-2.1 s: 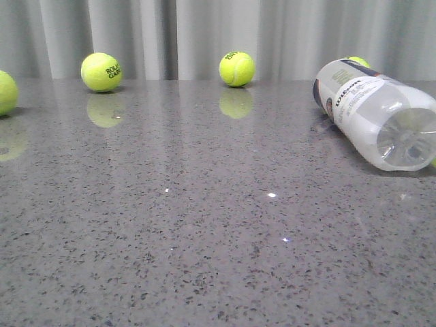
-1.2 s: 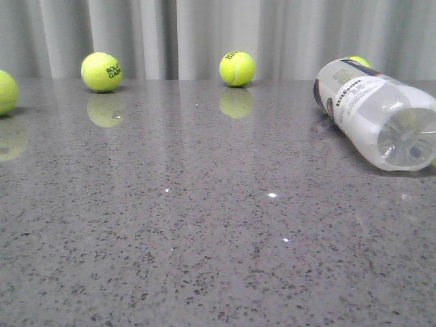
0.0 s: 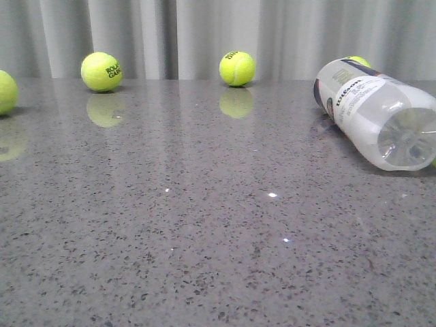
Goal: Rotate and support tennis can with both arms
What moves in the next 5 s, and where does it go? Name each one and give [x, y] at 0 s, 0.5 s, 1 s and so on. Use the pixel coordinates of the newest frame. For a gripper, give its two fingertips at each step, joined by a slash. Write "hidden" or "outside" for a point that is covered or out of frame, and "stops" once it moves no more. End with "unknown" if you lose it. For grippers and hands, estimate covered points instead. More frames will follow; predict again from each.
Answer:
Wilson tennis ball can: [376, 112] [378, 112] [380, 111] [331, 102] [267, 93] [242, 99] [243, 107] stops
robot's right gripper: outside [353, 37]/[408, 46] [338, 102]/[380, 108] [312, 28]/[344, 27] [233, 77]/[231, 55] [228, 118]/[226, 96] [233, 125]/[229, 99] [233, 121]/[230, 95] [238, 105]/[234, 80] [244, 93]/[239, 67] [245, 92]/[240, 66]

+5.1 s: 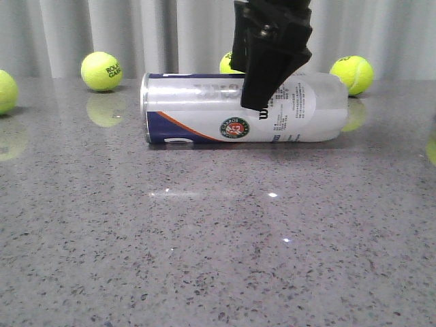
robot's left gripper: outside outside outside outside outside outside outside outside outside outside [54, 70]/[84, 30]
robot's right gripper: [246, 88]/[241, 62] outside outside outside outside outside outside outside stops

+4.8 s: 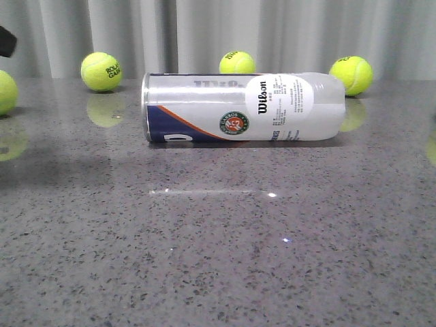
Wilson tennis ball can: [243, 108] [243, 108] [243, 108] [249, 96] [203, 45] [60, 37] [15, 89] [10, 94] [10, 87] [11, 82] [11, 82]
robot's left gripper: outside [94, 98]/[118, 58] [153, 92]/[175, 52] [187, 77]/[190, 71] outside outside outside outside outside outside outside

